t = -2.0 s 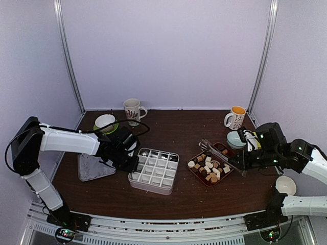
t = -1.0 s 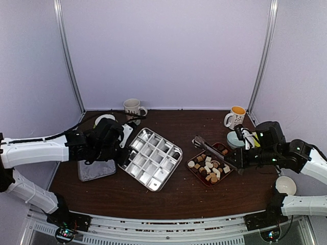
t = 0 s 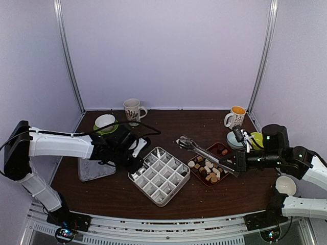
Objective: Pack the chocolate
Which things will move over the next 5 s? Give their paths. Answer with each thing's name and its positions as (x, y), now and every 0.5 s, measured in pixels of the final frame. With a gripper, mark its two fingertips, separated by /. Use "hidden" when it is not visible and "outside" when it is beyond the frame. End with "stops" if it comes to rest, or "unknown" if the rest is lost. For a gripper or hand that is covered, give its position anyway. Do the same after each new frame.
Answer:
metal tongs: (205, 155) (194, 165) (195, 164) (195, 164) (195, 165) (195, 165) (194, 167) (193, 168) (192, 170) (191, 181) (195, 188)
white chocolate piece: (178, 141) (166, 155) (167, 153) (167, 153) (167, 154) (167, 155) (167, 157) (167, 159) hidden hidden hidden
robot's left gripper: (141, 165)/(141, 165) (144, 167)/(145, 167) (142, 166)/(146, 168) (138, 158)/(145, 162) (127, 151)/(139, 157) (121, 147)/(137, 154) (121, 148)/(138, 155) (121, 149)/(137, 156) (121, 149)/(138, 156) (119, 148)/(136, 155) (115, 147)/(132, 153)
robot's right gripper: (220, 161)/(221, 160) (207, 169)/(208, 169) (207, 168)/(209, 167) (207, 168)/(209, 167) (207, 168)/(209, 168) (206, 170)/(208, 169) (204, 170)/(206, 169) (202, 172)/(205, 171) (200, 171)/(204, 169) (202, 165)/(206, 163) (202, 169)/(211, 165)

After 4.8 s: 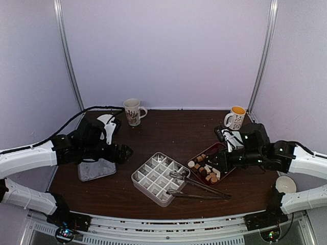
metal tongs: (195, 188) (195, 189) (195, 190) (196, 194) (193, 188) (194, 178) (206, 165) (202, 173) (199, 176) (196, 176) (195, 176)
robot's left gripper: (115, 146)/(132, 152) (114, 147)/(131, 153) (112, 145)/(129, 152) (111, 148)/(128, 155) (112, 150)/(128, 156) (118, 152)/(133, 158) stops
robot's right gripper: (205, 162)/(209, 160) (200, 197)/(211, 183) (194, 199)/(204, 180) (189, 202)/(196, 187) (187, 190)/(190, 184) (183, 178)/(188, 173) (199, 160)/(206, 157) (192, 166)/(205, 161) (194, 150)/(214, 144) (201, 158)/(221, 150) (204, 173)/(219, 168)

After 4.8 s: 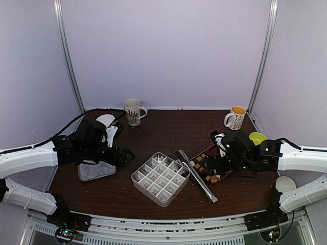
metal tongs: (195, 176) (194, 176) (194, 176) (195, 174) (198, 171) (203, 161) (200, 170) (194, 175) (194, 175) (196, 173) (205, 166)
robot's left gripper: (118, 151)/(134, 157) (121, 154)/(135, 159) (122, 155)/(136, 160) (122, 155)/(136, 160) (121, 155)/(136, 160) (121, 154)/(136, 159) (121, 154)/(136, 159) (121, 154)/(136, 159) (125, 159)/(139, 164) (127, 158)/(141, 163) (133, 150)/(147, 154)
robot's right gripper: (202, 165)/(220, 158) (201, 178)/(214, 173) (199, 185)/(209, 181) (198, 187)/(203, 185) (201, 179)/(205, 177) (212, 166)/(216, 164) (203, 182)/(210, 177) (197, 179)/(212, 170) (200, 185)/(208, 178) (198, 181)/(198, 181) (201, 172)/(201, 172)

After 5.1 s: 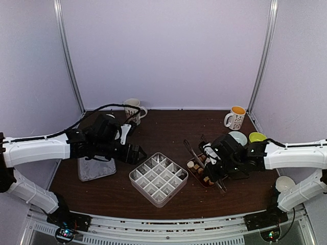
white divided box: (158, 179) (158, 179) (158, 179) (158, 179) (158, 179) (157, 176) (155, 166) (152, 167) (154, 170) (159, 171) (161, 171)
metal tongs: (208, 164) (207, 170) (206, 173) (207, 172) (209, 169) (217, 166) (225, 166) (233, 167) (237, 163) stops
robot's left gripper: (131, 152)/(146, 156) (129, 157)/(144, 163) (129, 157)/(144, 162) (129, 160)/(143, 165) (129, 170)/(138, 175) (131, 172)/(135, 174) (125, 160)/(126, 160) (126, 151)/(127, 152) (126, 157)/(127, 157) (135, 166)/(135, 166) (134, 160)/(142, 165)
robot's right gripper: (204, 172)/(205, 171) (203, 176)/(211, 172) (202, 177)/(216, 170) (205, 180)/(212, 176) (208, 173)/(215, 169) (218, 170)/(224, 166) (226, 169)/(233, 165) (232, 170)/(239, 167) (237, 164)/(243, 163) (237, 165)/(243, 164) (235, 168)/(242, 167)

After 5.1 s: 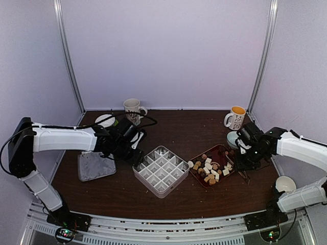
metal tongs: (237, 165) (235, 164) (234, 159) (223, 155) (212, 157) (209, 160) (208, 162) (207, 164) (207, 164) (211, 161) (222, 164)
robot's left gripper: (133, 155)/(143, 160) (125, 148)/(136, 153) (114, 144)/(126, 148) (133, 145)/(144, 151) (168, 132)/(175, 157) (177, 132)/(178, 155) (178, 145)/(177, 156) (177, 144)/(175, 155) (179, 144)/(177, 155) (176, 133)/(175, 158) (150, 124)/(161, 150)
robot's right gripper: (234, 168)/(241, 168) (232, 168)/(237, 167) (236, 163)/(241, 163) (225, 158)/(228, 158) (207, 155)/(209, 155) (203, 159)/(205, 159) (202, 162)/(205, 162) (203, 169)/(207, 167) (201, 171)/(204, 170) (207, 169)/(210, 168) (230, 176)/(235, 174)

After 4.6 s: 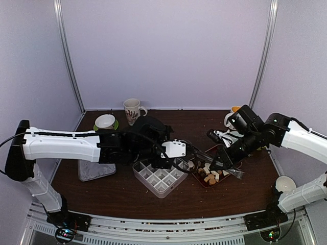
metal tongs: (212, 160) (224, 165) (235, 170) (240, 174) (238, 177) (234, 173) (225, 165) (203, 161) (182, 156) (180, 155) (186, 152)
dark chocolate piece: hidden hidden (215, 167) (215, 167) (215, 167) (215, 162) (206, 151) (184, 147) (161, 144) (161, 151) (161, 152)
robot's left gripper: (173, 132)/(173, 158) (149, 124)/(160, 150) (138, 130)/(153, 153) (134, 133)/(150, 155) (133, 134)/(149, 155) (133, 134)/(149, 155) (130, 133)/(146, 153) (94, 124)/(113, 131) (70, 127)/(90, 127) (72, 127)/(92, 129) (65, 129)/(83, 131)
robot's right gripper: (211, 168)/(213, 168) (232, 177)/(237, 174) (238, 180)/(245, 178) (238, 182)/(245, 181) (235, 185)/(243, 183) (235, 184)/(239, 183) (225, 170)/(228, 169) (185, 165)/(188, 164) (180, 165)/(185, 162) (180, 165)/(186, 162) (186, 163)/(192, 159)

